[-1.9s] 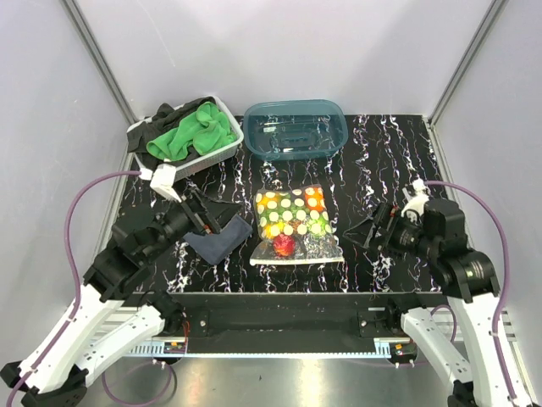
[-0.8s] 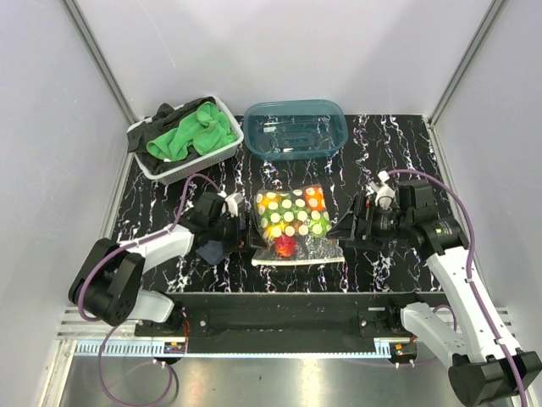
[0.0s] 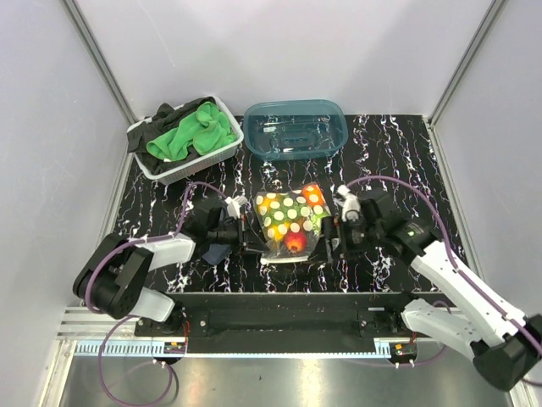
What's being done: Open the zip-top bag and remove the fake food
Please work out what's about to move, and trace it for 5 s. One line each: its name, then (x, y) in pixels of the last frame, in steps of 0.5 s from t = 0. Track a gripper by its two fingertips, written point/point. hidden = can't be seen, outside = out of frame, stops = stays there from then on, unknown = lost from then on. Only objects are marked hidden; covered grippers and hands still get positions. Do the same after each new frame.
clear polka-dot zip-top bag: (294, 224) (296, 216) (289, 206) (288, 207) (301, 222) (307, 234) (307, 238) (305, 238) stops
red fake fruit: (295, 241) (298, 228) (298, 218) hidden (328, 239) (328, 244) (328, 245) (327, 243) (329, 245) stops
yellow fake mango: (278, 231) (278, 219) (280, 210) (282, 215) (286, 225) (285, 234) (284, 236) (282, 238) (283, 245) stops
fake orange: (313, 196) (311, 196) hidden hidden hidden hidden hidden hidden (303, 254) stops
round green fake fruit: (320, 220) hidden hidden hidden hidden hidden hidden hidden (319, 248) stops
brown fake fruit: (299, 225) hidden hidden (296, 221) (303, 233) (304, 242) (304, 243) (303, 244) (305, 250) stops
orange-green fake papaya: (268, 203) (265, 197) (264, 190) (266, 191) (268, 208) (268, 225) (268, 231) (266, 234) (260, 238) stops
green fake grapes: (289, 209) (287, 203) (282, 197) (284, 197) (291, 211) (292, 222) (294, 225) (295, 228) (296, 233) stops
robot's left gripper: (270, 250)/(270, 250) (273, 227)/(273, 227) (281, 213)/(281, 213) (284, 209)/(284, 208) (262, 217)/(274, 212) (263, 198)/(273, 213) (289, 209)/(291, 224) (294, 213)/(293, 223) (293, 220)/(293, 220) stops
robot's right gripper: (310, 259)/(330, 257) (303, 238)/(323, 218) (293, 238)/(303, 220) (300, 216)/(300, 216) (305, 226)/(305, 226) (304, 228)/(304, 228) (303, 229)/(303, 229) (299, 224)/(299, 224) (300, 223)/(300, 223) (292, 215)/(299, 207) (289, 209)/(292, 205)

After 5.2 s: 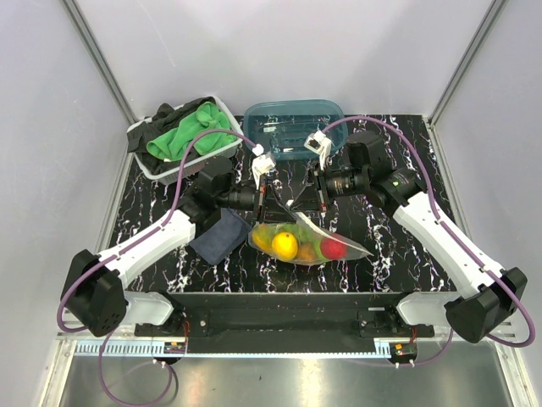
clear polka-dot zip-top bag: (302, 239) (302, 239) (304, 242) (301, 239) (292, 226) (287, 214) (291, 210) (290, 210) (289, 212) (291, 211) (293, 209)
red fake fruit: (333, 248) (333, 248) (335, 253) (333, 248) (317, 244) (307, 234) (312, 229) (318, 225) (317, 230) (313, 233) (311, 232)
yellow fake mango: (285, 245) (285, 245) (285, 245) (282, 243) (271, 227) (268, 214) (274, 210) (270, 212) (270, 213) (270, 211) (272, 208)
fake orange: (303, 254) (303, 254) (304, 256) (300, 255) (288, 251) (284, 245) (290, 239) stops
round green fake fruit: (322, 249) (322, 249) (322, 253) (319, 250) (306, 247) (299, 243) (305, 237) (306, 230) (304, 232) stops
brown fake fruit: (306, 251) (306, 251) (306, 253) (302, 252) (287, 244) (280, 235) (287, 229) stops
orange-green fake papaya: (263, 238) (263, 238) (265, 237) (261, 235) (254, 218) (258, 203) (262, 199) (253, 203) (255, 203) (257, 202) (264, 202)
green fake grapes: (297, 233) (297, 233) (300, 235) (298, 232) (289, 220) (287, 210) (292, 206) (291, 206) (291, 209) stops
robot's left gripper: (297, 220)/(297, 220) (298, 216)/(299, 222) (300, 220)/(300, 220) (298, 212)/(298, 212) (292, 193)/(292, 193) (284, 172)/(284, 172) (287, 170)/(287, 170) (288, 176)/(288, 176) (288, 179)/(288, 179) (287, 179)/(292, 180) (265, 182)/(286, 185)
robot's right gripper: (291, 207)/(291, 207) (291, 207)/(291, 207) (296, 209)/(296, 209) (304, 218)/(304, 218) (317, 229)/(317, 229) (329, 252)/(329, 252) (322, 241)/(337, 240) (317, 204)/(332, 200) (318, 210)/(325, 209) (317, 216)/(317, 216) (317, 212)/(317, 212)

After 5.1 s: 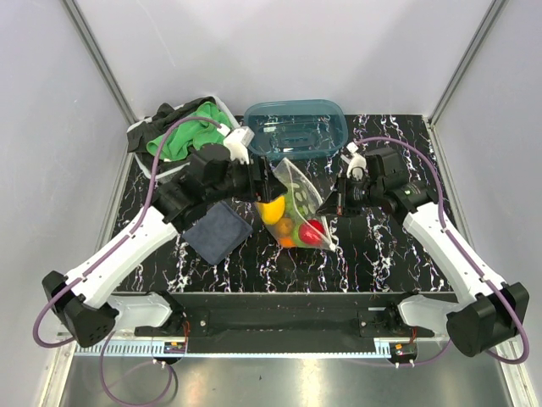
clear polka-dot zip-top bag: (294, 209) (309, 215) (311, 218) (308, 217) (298, 221) (296, 229) (295, 231) (294, 233) (292, 234) (289, 236) (287, 236)
red fake fruit: (311, 232) (305, 222) (307, 226) (310, 226) (311, 223) (310, 231) (311, 231) stops
yellow fake mango: (272, 208) (316, 202) (319, 205) (312, 205) (293, 205) (288, 216) (286, 217) (283, 218) (279, 219) (273, 222) (271, 223)
fake orange: (288, 237) (289, 238) (291, 239) (286, 241) (270, 247) (262, 250) (265, 251) (267, 253) (269, 256) (268, 260) (267, 261)
round green fake fruit: (302, 236) (296, 236) (298, 237) (297, 238) (290, 241) (287, 247) (290, 248) (294, 250) stops
brown fake fruit: (285, 226) (296, 221) (298, 221) (294, 221) (279, 226) (274, 232) (279, 232) (283, 233) (286, 234) (283, 236) (280, 236)
orange-green fake papaya: (265, 202) hidden hidden hidden (282, 213) (272, 221) (271, 221) (269, 221) (266, 222) (260, 225) (257, 226)
green fake grapes: (296, 207) (317, 223) (320, 225) (316, 220) (306, 212) (302, 226) hidden hidden hidden hidden hidden
robot's left gripper: (265, 187)/(286, 189) (285, 196)/(309, 195) (301, 192)/(325, 196) (310, 195)/(310, 195) (294, 201)/(294, 201) (303, 209)/(303, 209) (312, 211)/(312, 211) (322, 216)/(322, 216) (318, 221)/(318, 221) (318, 221)/(318, 221) (311, 221)/(311, 221)
robot's right gripper: (318, 213)/(318, 213) (318, 213)/(318, 213) (321, 218)/(321, 218) (325, 226)/(325, 226) (327, 234)/(333, 235) (324, 219)/(332, 221) (309, 227)/(323, 233) (306, 230)/(322, 238) (306, 225)/(321, 232) (300, 223)/(311, 227) (306, 222)/(317, 225)

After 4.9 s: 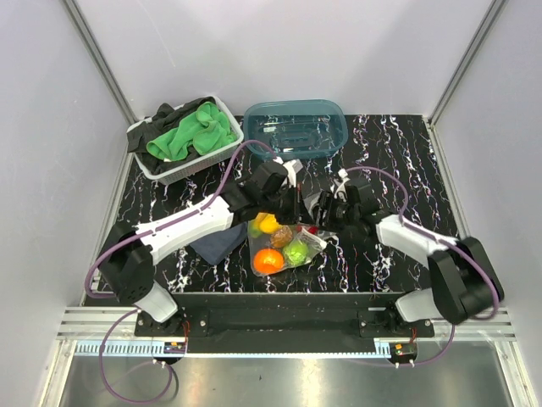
red fake fruit: (310, 228) (322, 226) (330, 162) (333, 139) (325, 137) (320, 122) stops
yellow fake mango: (271, 223) (270, 222) (266, 223) (269, 222) (269, 222) (272, 221) (273, 220) (275, 219) (279, 220) (284, 224) (287, 227)
fake orange: (268, 261) (266, 260) (263, 260) (261, 260) (259, 260) (261, 259) (262, 259) (267, 259) (272, 261) (279, 264) (283, 267)
orange-green fake papaya: (257, 226) (256, 226) (254, 226) (257, 225) (257, 225) (257, 223) (258, 223) (261, 223) (264, 224) (268, 226) (270, 228)
robot's left gripper: (313, 223)/(313, 223) (303, 220)/(303, 220) (299, 222)/(299, 222) (304, 228)/(304, 228) (299, 225)/(299, 226) (301, 219)/(301, 219) (304, 216)/(304, 216) (306, 216)/(306, 216) (313, 214)/(313, 214) (320, 219)/(320, 219) (321, 226)/(321, 226)
robot's right gripper: (303, 222)/(315, 226) (319, 223)/(332, 226) (326, 158)/(343, 160) (328, 136)/(343, 138) (320, 132)/(343, 137) (321, 185)/(346, 193) (316, 230)/(322, 231) (293, 219)/(298, 221) (287, 229)/(297, 234) (286, 217)/(296, 229) (288, 219)/(293, 225)

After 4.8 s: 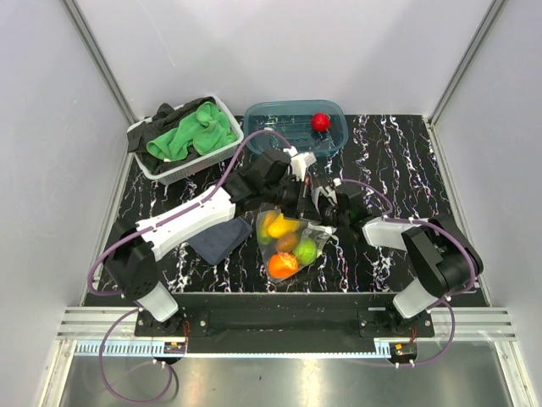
clear polka-dot zip-top bag: (290, 239) (297, 241) (302, 241) (299, 238) (296, 235) stops
yellow fake mango: (284, 226) (292, 230) (306, 234) (316, 182) (324, 133) (321, 131) (320, 138) stops
brown fake fruit: (287, 242) (288, 248) (284, 251) (280, 251) (276, 250) (274, 249) (273, 247) (275, 242) (277, 240) (278, 240) (281, 237)
orange-green fake papaya: (268, 227) (273, 230) (280, 230) (276, 230) (273, 229) (273, 228) (273, 227) (275, 223) (277, 221) stops
robot's left gripper: (321, 220)/(321, 220) (319, 224)/(319, 224) (311, 215)/(311, 215) (303, 214)/(303, 214) (295, 212)/(295, 212) (296, 212)/(296, 212) (298, 213)/(298, 213) (303, 210)/(303, 210) (305, 208)/(305, 208) (307, 206)/(307, 206) (315, 201)/(315, 201)
robot's right gripper: (286, 216)/(294, 228) (291, 218)/(298, 226) (310, 228)/(319, 234) (321, 202)/(333, 205) (327, 130)/(341, 135) (322, 127)/(333, 133) (315, 130)/(331, 138) (317, 140)/(339, 149) (332, 185)/(338, 187) (298, 216)/(302, 217) (291, 228)/(295, 231)

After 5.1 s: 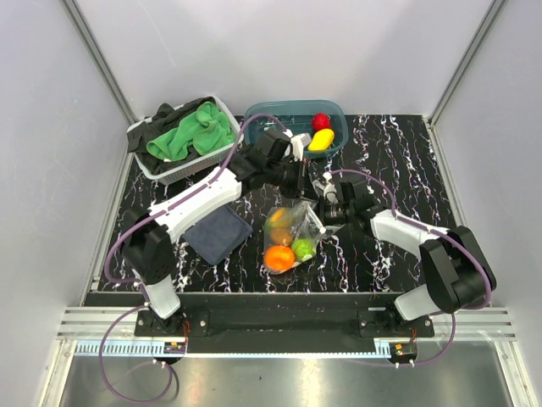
fake orange: (279, 258) (276, 261) (275, 263) (275, 265) (276, 266) (278, 266) (279, 266) (285, 269) (285, 269) (281, 266) (273, 265)
brown fake fruit: (281, 237) (282, 239) (282, 239) (277, 240) (271, 243) (272, 243) (274, 243) (275, 247) (274, 249) (270, 245) (263, 244)
orange-green fake papaya: (279, 218) (277, 222) (275, 224) (274, 225) (274, 225) (276, 225) (277, 226) (273, 227) (269, 229) (272, 225) (272, 224)
green fake grapes: (302, 225) (300, 229) (299, 231) (296, 234) (293, 237) (295, 237) (296, 237) (296, 237) (292, 233) (293, 229) (298, 224)
robot's left gripper: (318, 199)/(318, 199) (323, 203)/(323, 203) (322, 212)/(322, 212) (320, 212)/(320, 212) (302, 213)/(302, 213) (313, 208)/(313, 208) (311, 216)/(311, 216) (317, 220)/(317, 220) (317, 219)/(317, 219) (309, 210)/(309, 210) (293, 208)/(293, 208)
robot's right gripper: (291, 231)/(296, 235) (287, 231)/(294, 238) (283, 236)/(290, 244) (284, 234)/(286, 236) (288, 234)/(289, 234) (290, 234)/(297, 238) (296, 228)/(311, 233) (297, 226)/(311, 231) (297, 227)/(298, 228) (301, 224)/(301, 224) (310, 223)/(310, 223)

